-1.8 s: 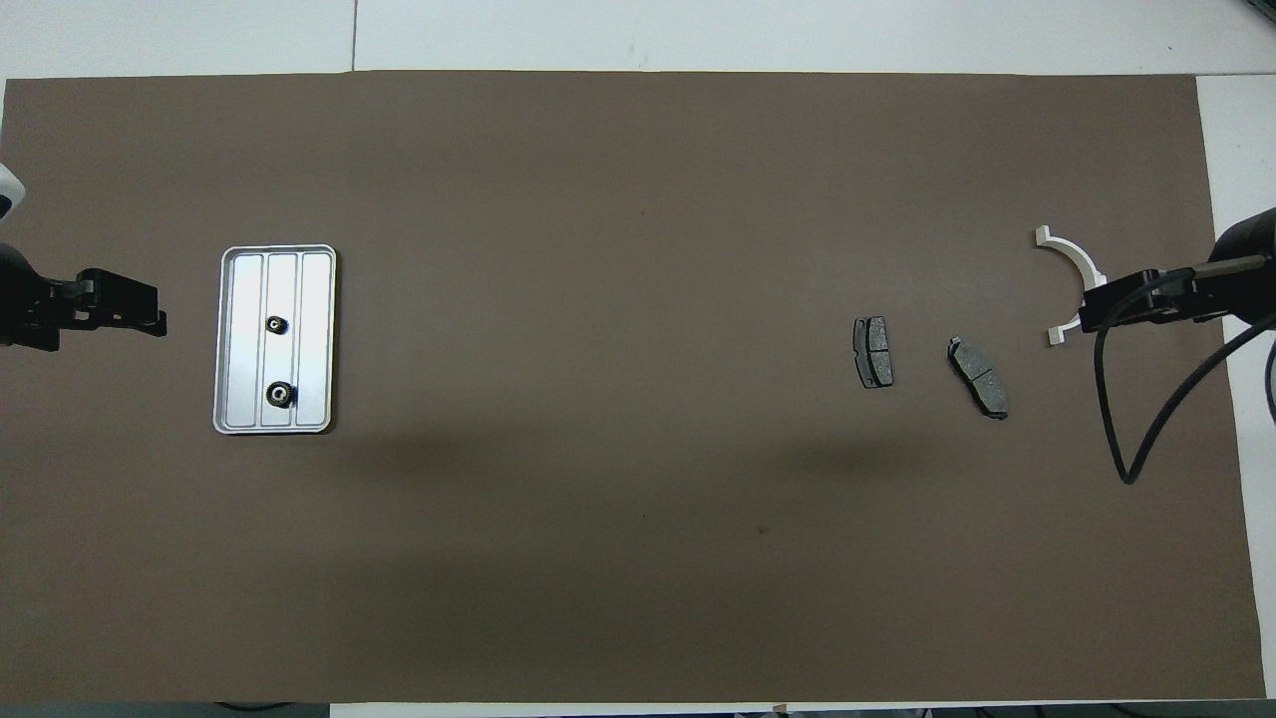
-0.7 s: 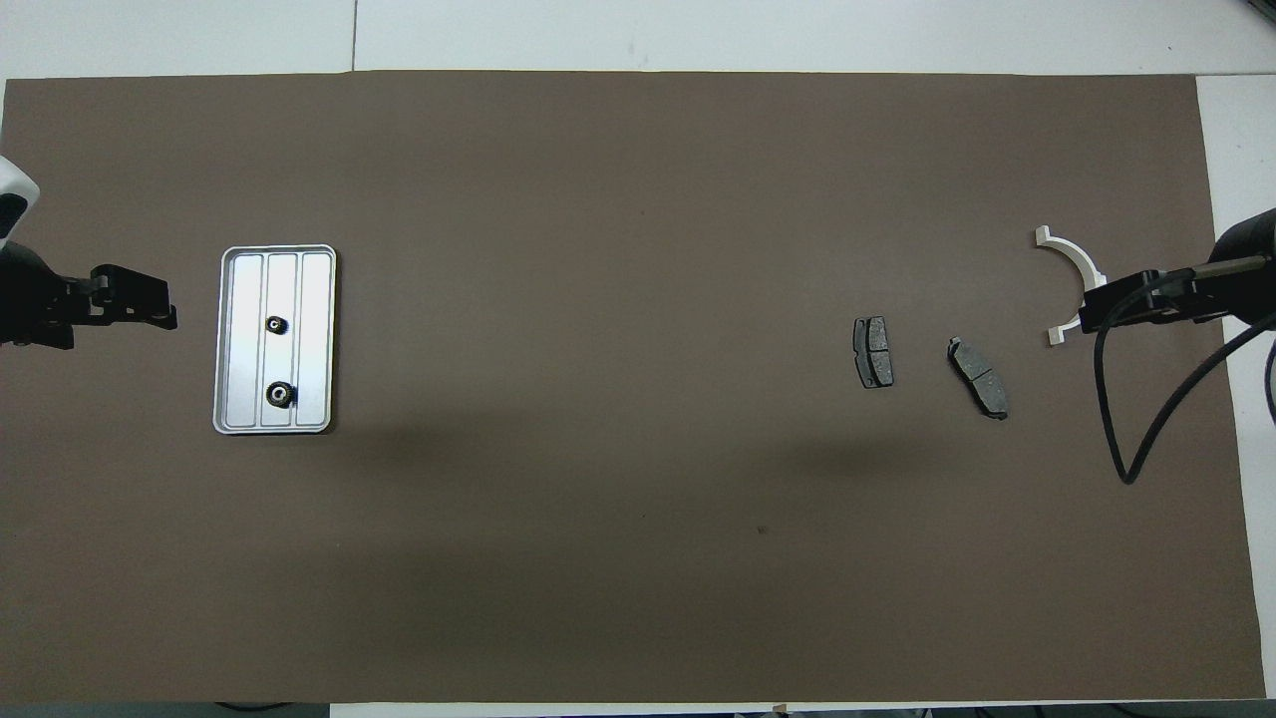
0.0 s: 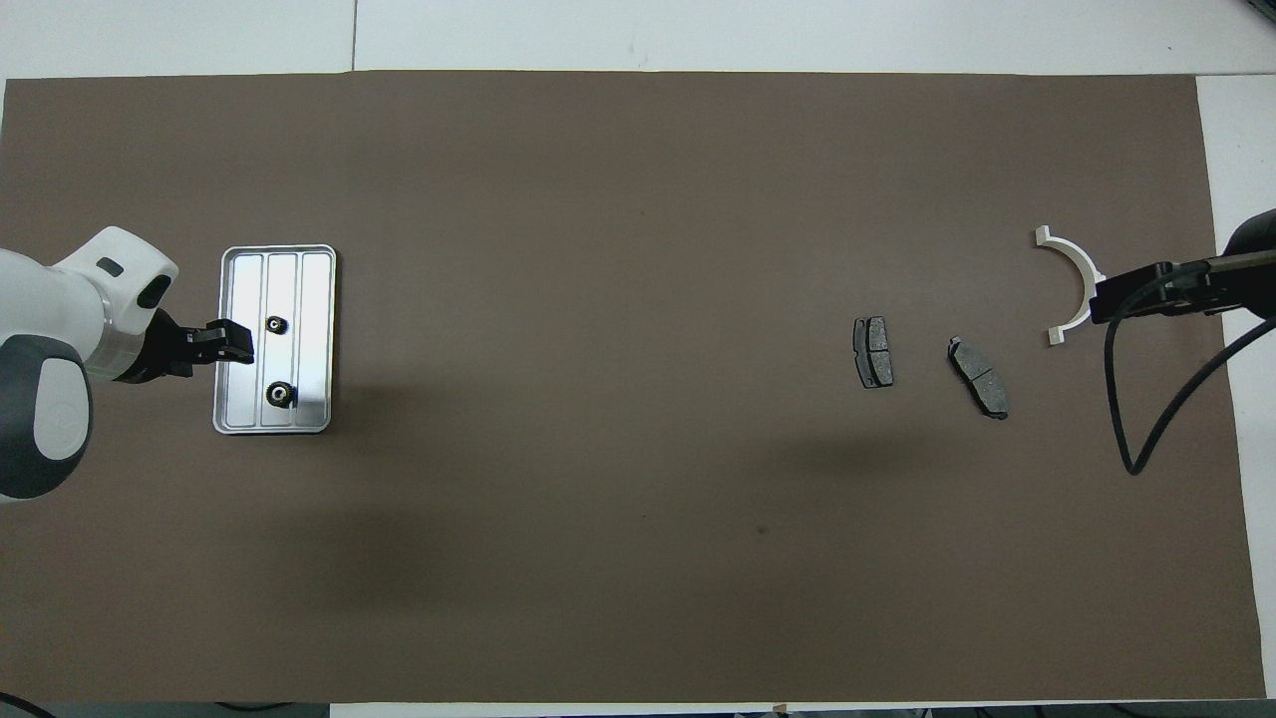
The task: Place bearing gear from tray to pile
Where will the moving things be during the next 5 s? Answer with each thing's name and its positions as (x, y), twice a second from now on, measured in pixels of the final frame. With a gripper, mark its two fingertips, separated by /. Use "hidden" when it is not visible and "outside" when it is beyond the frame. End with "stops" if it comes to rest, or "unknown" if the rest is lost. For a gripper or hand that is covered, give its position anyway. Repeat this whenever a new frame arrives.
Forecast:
larger black bearing gear: (281, 395) (281, 395) (281, 395) (281, 395) (281, 395) (297, 368) (368, 352) hidden hidden hidden hidden
robot's left gripper: (244, 351)/(185, 364) (273, 373)/(221, 384) (293, 378)/(244, 389) (302, 381)/(259, 390) (292, 383)/(267, 388) (290, 351)/(264, 359) (371, 332)/(347, 344) (470, 334)/(446, 348) (510, 342)/(488, 356) (560, 342)/(539, 358) (581, 345)/(561, 361)

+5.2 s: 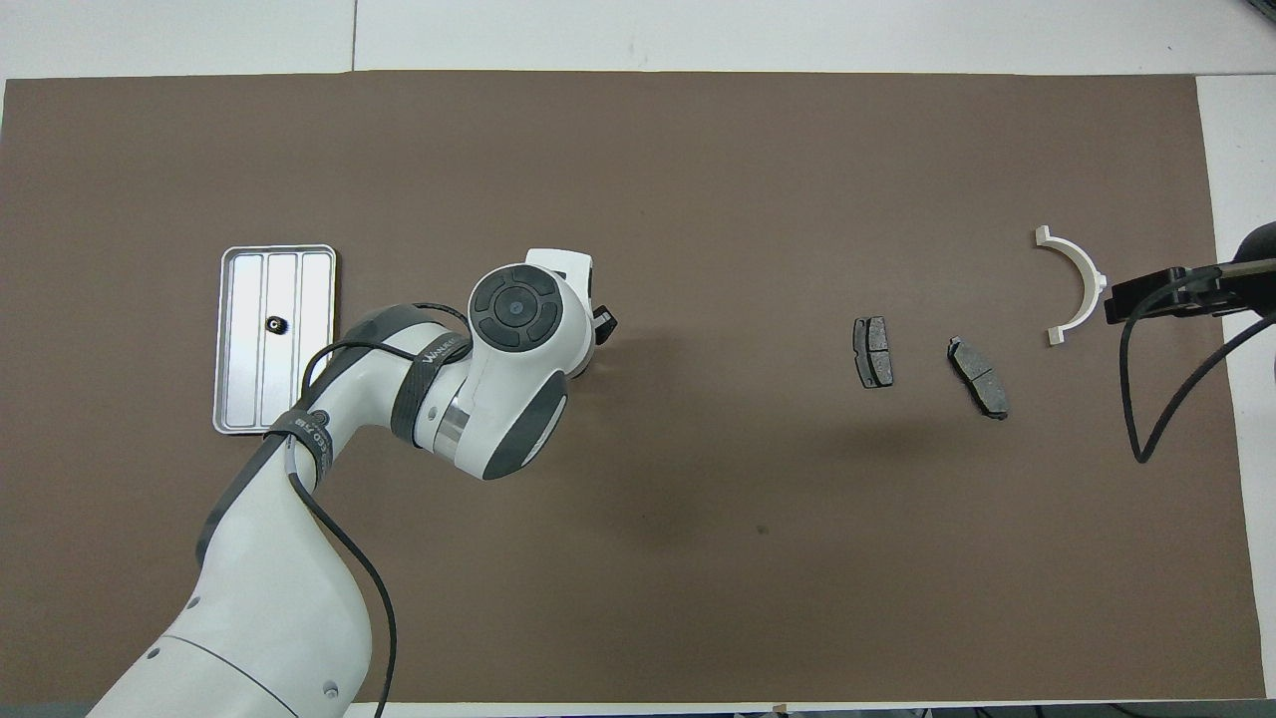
robot's left gripper: (580, 348)/(560, 363) (580, 347)/(561, 363) (581, 347)/(559, 365) (550, 326)/(493, 368) (374, 315)/(310, 342) (277, 316)/(240, 327) (290, 320)/(255, 330) (288, 318)/(254, 327) (282, 316)/(247, 327) (284, 317)/(253, 326) (277, 321)/(260, 326)
robot's right gripper: (1216, 303)/(1116, 310) (1215, 303)/(1115, 310) (1215, 304)/(1115, 310) (1215, 301)/(1115, 308) (1158, 268)/(1071, 274) (946, 208)/(857, 204) (709, 294)/(623, 284) (600, 336)/(521, 326) (594, 339)/(517, 330) (608, 368)/(535, 363) (612, 367)/(540, 362)

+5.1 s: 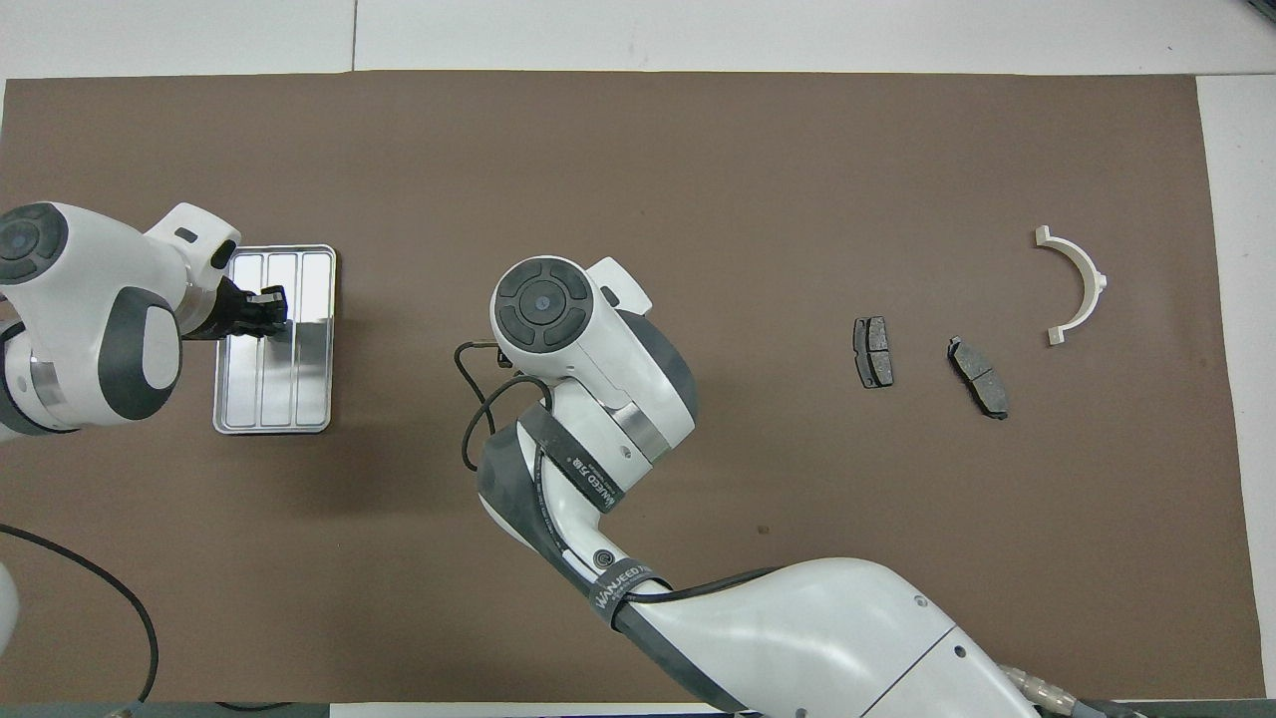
smaller black bearing gear: (277, 323) (267, 317) (270, 317) (272, 315) (273, 315) (277, 314) (312, 308) (385, 299) hidden hidden hidden
robot's left gripper: (274, 320)/(257, 325) (266, 311)/(250, 316) (269, 310)/(252, 316) (270, 309)/(253, 315) (271, 309)/(255, 315) (273, 309)/(256, 315) (303, 299)/(287, 307) (454, 290)/(439, 301) (599, 329)/(585, 340) (604, 345)/(591, 356) (609, 342)/(583, 364)
robot's right gripper: (611, 366)/(539, 360) (618, 359)/(548, 355) (622, 351)/(552, 346) (614, 361)/(546, 357) (597, 362)/(566, 361) (603, 363)/(578, 361) (705, 275)/(676, 275) (951, 206)/(921, 212) (1017, 235)/(989, 241) (1021, 253)/(994, 260) (1012, 259)/(986, 265)

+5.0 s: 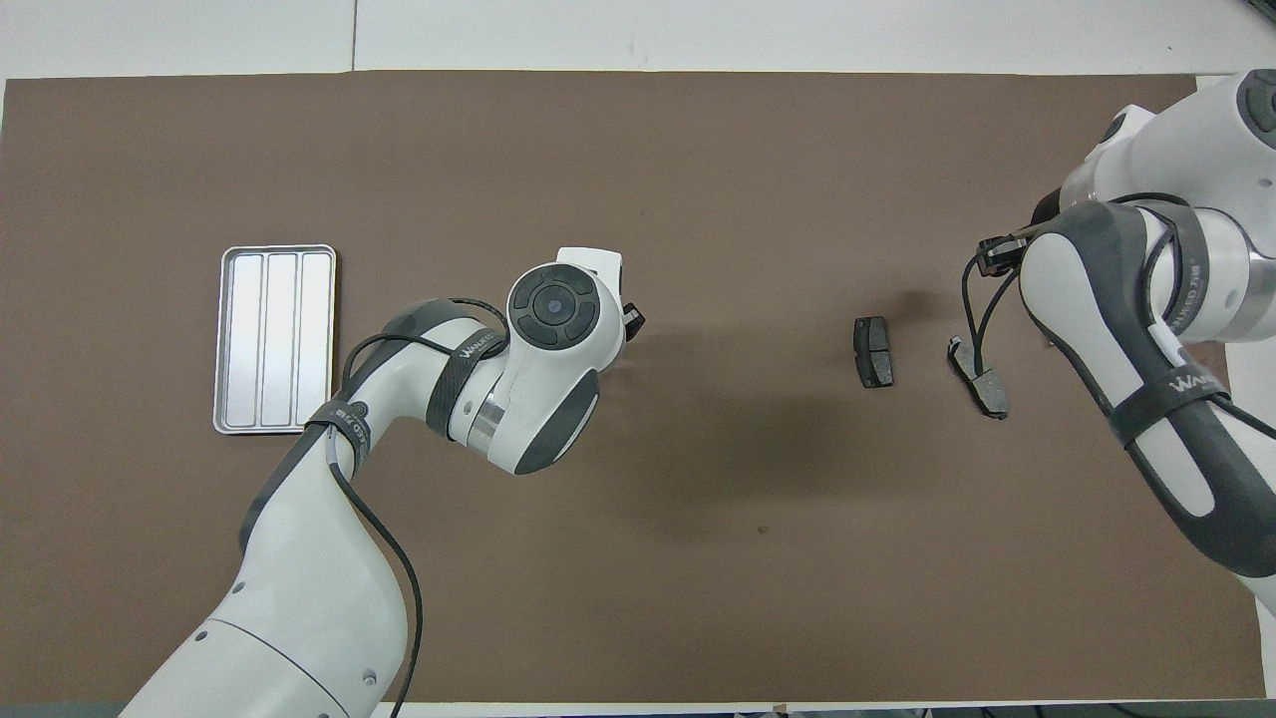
robot's left gripper: (607, 344)/(585, 362) (556, 290)/(502, 342) (275, 272)/(194, 325) (220, 294)/(132, 341) (197, 297)/(108, 342) (172, 301)/(81, 345) (169, 308)/(77, 350) (146, 310)/(54, 348) (133, 311)/(37, 333) (143, 305)/(48, 322) (146, 298)/(50, 313)
robot's right gripper: (1013, 259)/(986, 265) (999, 263)/(974, 269) (986, 268)/(961, 274) (979, 272)/(955, 278) (992, 270)/(945, 282) (974, 260)/(924, 269) (844, 261)/(784, 264) (810, 275)/(750, 273) (719, 295)/(660, 289) (623, 337)/(567, 336) (616, 347)/(564, 346)

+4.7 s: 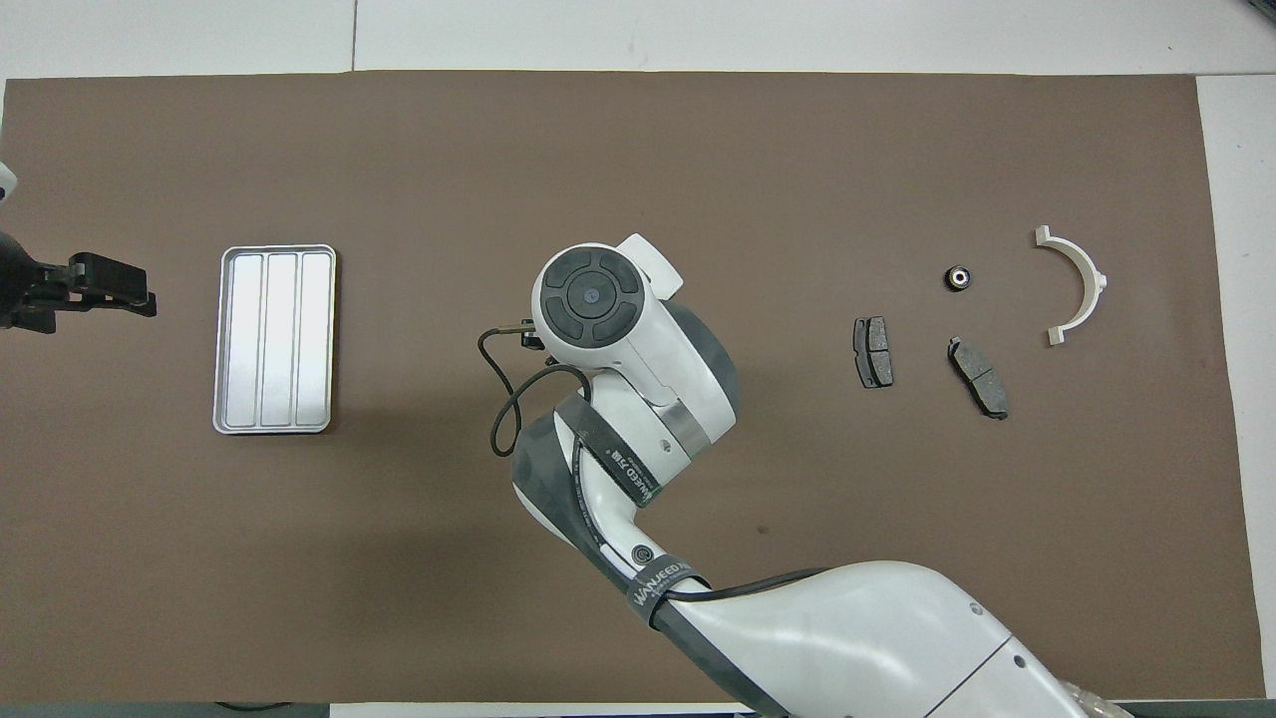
robot's right gripper: (621, 340)/(567, 340) (618, 351)/(566, 351) (624, 359)/(578, 359) (615, 363)/(594, 363) (645, 323)/(628, 323) (863, 230)/(843, 233) (966, 248)/(948, 252) (951, 265)/(934, 269) (933, 268)/(917, 272) (914, 275)/(899, 279) (908, 281)/(893, 285)

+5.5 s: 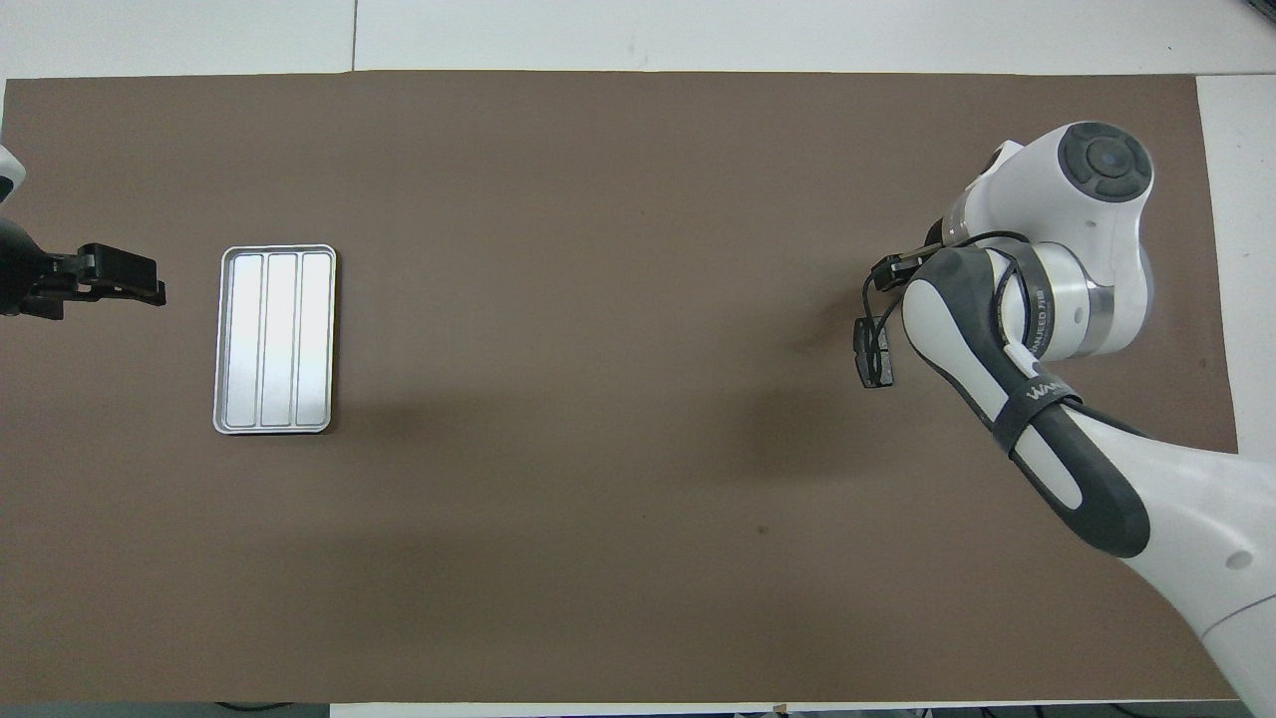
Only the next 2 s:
robot's right gripper: (942, 267)/(888, 279) (1067, 194)/(982, 212) (1244, 246)/(1129, 265) (1226, 319)/(1119, 334) (1223, 326)/(1115, 334)

